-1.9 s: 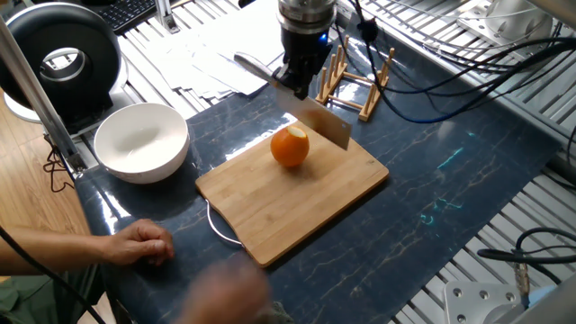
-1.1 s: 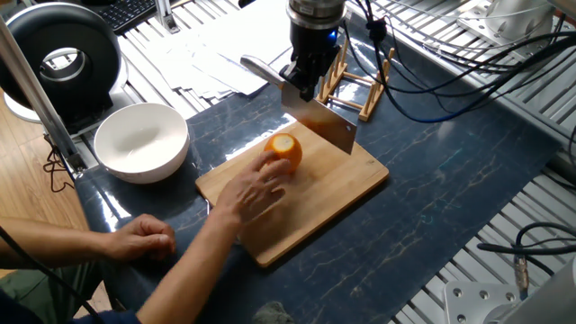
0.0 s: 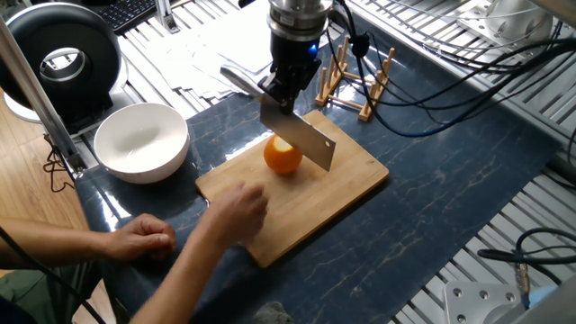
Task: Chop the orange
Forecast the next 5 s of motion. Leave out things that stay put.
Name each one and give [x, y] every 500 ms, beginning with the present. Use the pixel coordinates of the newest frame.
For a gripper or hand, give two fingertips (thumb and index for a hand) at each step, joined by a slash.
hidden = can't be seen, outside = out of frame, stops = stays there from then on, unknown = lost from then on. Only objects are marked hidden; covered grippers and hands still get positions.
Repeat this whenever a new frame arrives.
steel cleaver: [285, 122] [288, 126] [288, 127] [287, 128] [285, 128] [285, 128] [284, 129] [281, 130] [276, 132] [287, 124] [297, 116]
hand on the right: [241, 184]/[261, 187] [223, 232]/[236, 238] [216, 252]/[226, 259] [217, 253]/[226, 259] [218, 254]/[226, 259] [218, 254]/[226, 259] [218, 254]/[226, 259] [212, 234]/[229, 239] [203, 202]/[233, 206] [231, 178]/[254, 174] [248, 160]/[278, 168]

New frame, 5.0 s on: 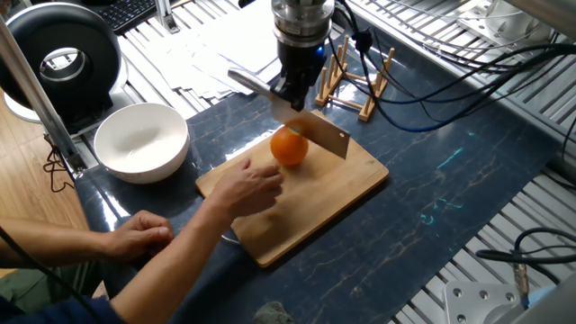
steel cleaver: [297, 116] [299, 117] [301, 117] [302, 121] [304, 124] [301, 128] [299, 126] stops
hand on the right: [248, 160]/[278, 168] [256, 153]/[290, 164] [263, 145]/[302, 160] [272, 143]/[311, 163] [274, 143]/[312, 164] [272, 151]/[302, 166] [273, 155]/[289, 152] [274, 153]/[289, 149] [275, 152]/[289, 146] [275, 152]/[292, 145] [276, 151]/[294, 145]

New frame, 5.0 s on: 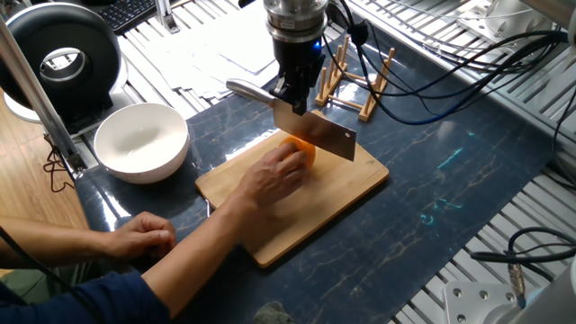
gripper: [300, 113]/[301, 112] [298, 115]/[298, 115] [297, 115]/[298, 115] [295, 115]/[296, 115] [293, 116]/[294, 115] [291, 116]/[291, 115] [292, 116]/[292, 115] [289, 116]/[289, 115] stops

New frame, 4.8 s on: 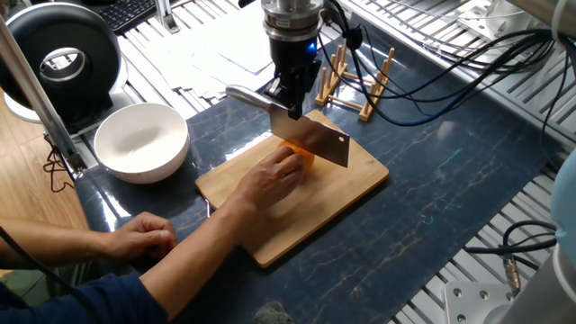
steel cleaver: [296, 129] [295, 129] [293, 130] [291, 132] [290, 134] [289, 136] [288, 138] stops
gripper: [288, 113]/[288, 113] [285, 113]/[285, 113] [282, 114]/[283, 114] [280, 117]/[281, 117] [280, 120]/[280, 120] [278, 122]/[279, 121] [278, 123]/[278, 123] [282, 125]/[282, 125] [287, 129]/[287, 129] [292, 131]/[292, 130] [294, 131]/[294, 131]

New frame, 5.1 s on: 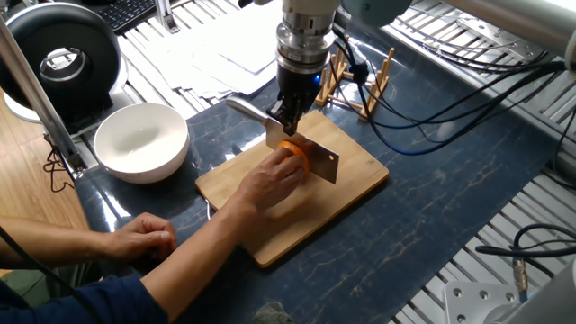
gripper: [294, 132]/[294, 131] [295, 134]/[295, 133] [296, 135]/[296, 135] [297, 136]/[297, 136] [298, 137]/[298, 136] [299, 138]/[300, 138] [302, 140]/[303, 139] [307, 141]/[308, 141] [302, 140]/[302, 140] [298, 139]/[298, 139] [292, 134]/[292, 134]

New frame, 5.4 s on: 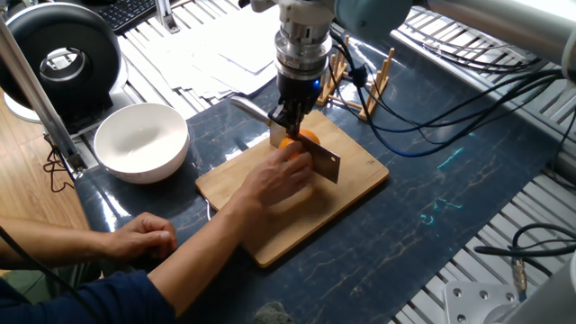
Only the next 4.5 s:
steel cleaver: [292, 141] [290, 138] [288, 135] [297, 130] [307, 125] [312, 121] [312, 120] [310, 120] [303, 124] [296, 128]
orange: [299, 150] [299, 152] [299, 153] [298, 154] [297, 155] [294, 155] [288, 153] [284, 151] stops
hand on the right: [277, 151]/[300, 144] [278, 152]/[305, 153] [278, 153]/[311, 162] [276, 153]/[309, 162] [275, 154]/[308, 161] [269, 162]/[300, 158] [265, 159]/[291, 155] [264, 149]/[281, 143] [263, 149]/[279, 143] [261, 150]/[275, 145]
gripper: [290, 133]/[290, 133] [286, 128]/[287, 128] [286, 126]/[286, 126] [295, 124]/[295, 124] [304, 115]/[304, 114] [309, 109]/[310, 109] [308, 109]/[309, 108] [306, 109]/[307, 108] [300, 112]/[300, 112] [293, 116]/[294, 116]

